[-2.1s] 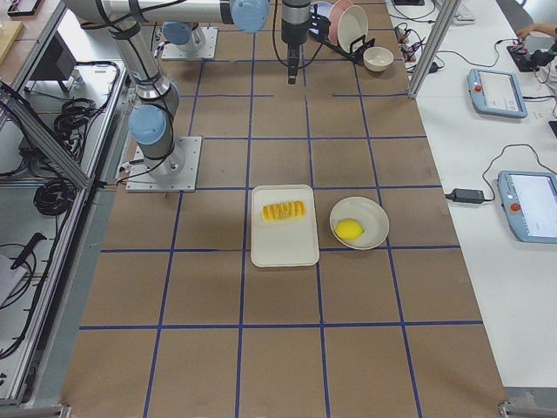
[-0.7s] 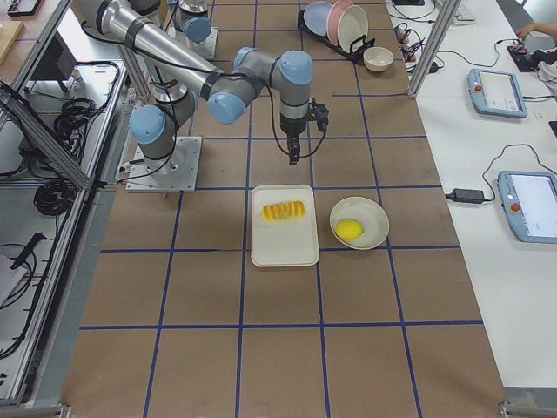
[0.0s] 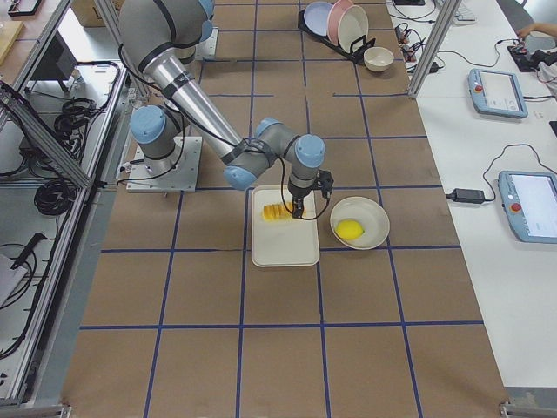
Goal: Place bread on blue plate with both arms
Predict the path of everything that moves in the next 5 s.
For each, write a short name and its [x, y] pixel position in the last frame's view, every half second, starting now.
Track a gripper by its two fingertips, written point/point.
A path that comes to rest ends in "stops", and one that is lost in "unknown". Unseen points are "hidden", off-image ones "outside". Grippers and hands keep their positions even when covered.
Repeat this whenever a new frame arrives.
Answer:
yellow ridged bread: [284, 211] [284, 211] [294, 200] [311, 181] [329, 163] [333, 113] [334, 75] [329, 74] [323, 73] [319, 73] [317, 73]
blue plate: [319, 18] [319, 18] [320, 16] [322, 12] [324, 9] hidden hidden hidden hidden [284, 72] [281, 87]
right gripper: [297, 218]/[297, 210] [293, 220]/[293, 211] [302, 208]/[301, 199] [319, 185]/[318, 178] [337, 163]/[335, 157] [339, 113]/[338, 107] [340, 75]/[339, 70] [335, 74]/[333, 69] [329, 74]/[328, 68] [326, 73]/[324, 68] [324, 74]/[322, 68]

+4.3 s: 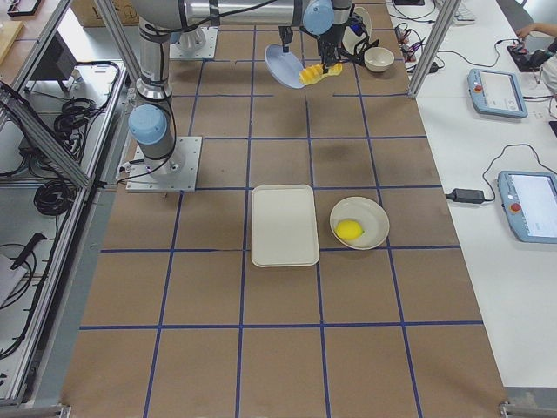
yellow ridged bread: [320, 72] [318, 73] [316, 74] [308, 81] [298, 91] [292, 94] [286, 98] [285, 102] stops
blue plate: [285, 66] [282, 81] [280, 95] stops
right gripper: [326, 73]/[325, 68] [324, 74]/[323, 68] [323, 74]/[321, 69] [315, 82]/[313, 77] [305, 92]/[302, 88] [299, 95]/[296, 91] [292, 98]/[290, 93] [294, 98]/[285, 90] [307, 88]/[298, 78] [325, 79]/[322, 72] [331, 76]/[330, 70]

